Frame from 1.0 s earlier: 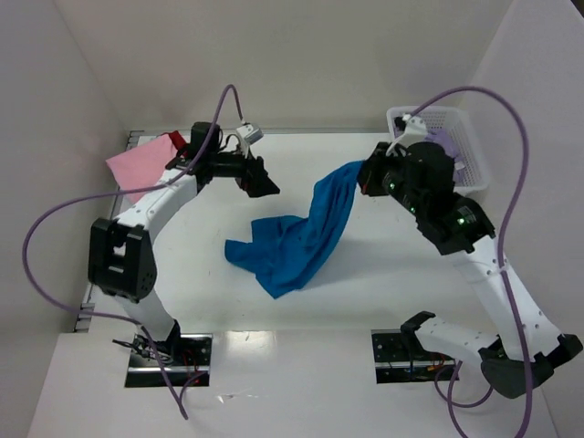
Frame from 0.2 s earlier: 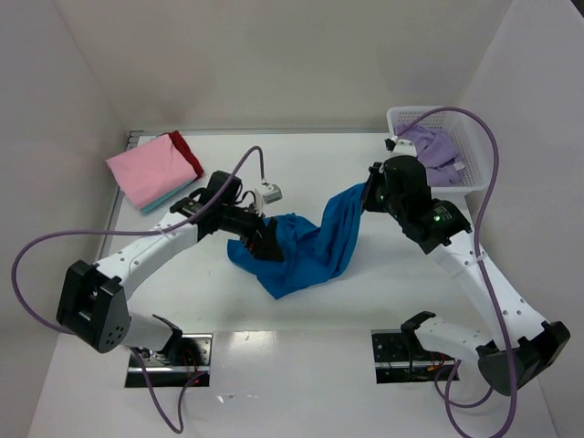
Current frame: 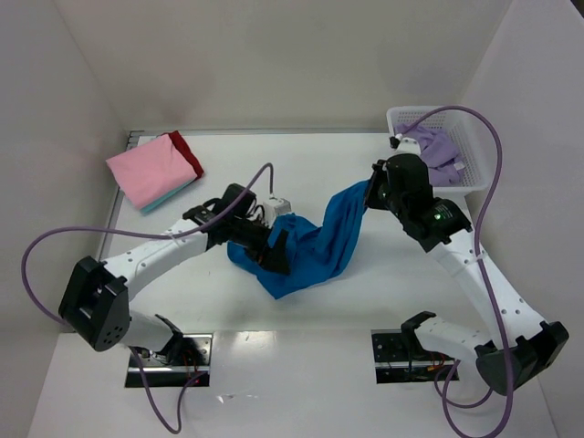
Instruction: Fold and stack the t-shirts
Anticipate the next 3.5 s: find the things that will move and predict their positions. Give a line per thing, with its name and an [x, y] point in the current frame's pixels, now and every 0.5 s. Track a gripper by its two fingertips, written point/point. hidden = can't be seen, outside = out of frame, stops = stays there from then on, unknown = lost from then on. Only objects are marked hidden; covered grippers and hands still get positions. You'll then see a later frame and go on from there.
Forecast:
blue t-shirt: [304, 245] [305, 245] [305, 245] [305, 245] [303, 229] [297, 164] [306, 123] [300, 127]
robot's left gripper: [274, 261]/[290, 273] [274, 284]/[298, 291] [278, 283]/[297, 289] [287, 282]/[295, 284] [293, 249]/[293, 249] [205, 98]/[205, 98] [179, 54]/[179, 54] [179, 107]/[179, 107]
robot's right gripper: [364, 188]/[364, 188] [366, 183]/[366, 183] [365, 184]/[365, 184] [365, 185]/[365, 185] [375, 177]/[375, 177] [410, 77]/[410, 77] [424, 54]/[424, 54] [377, 144]/[377, 144]

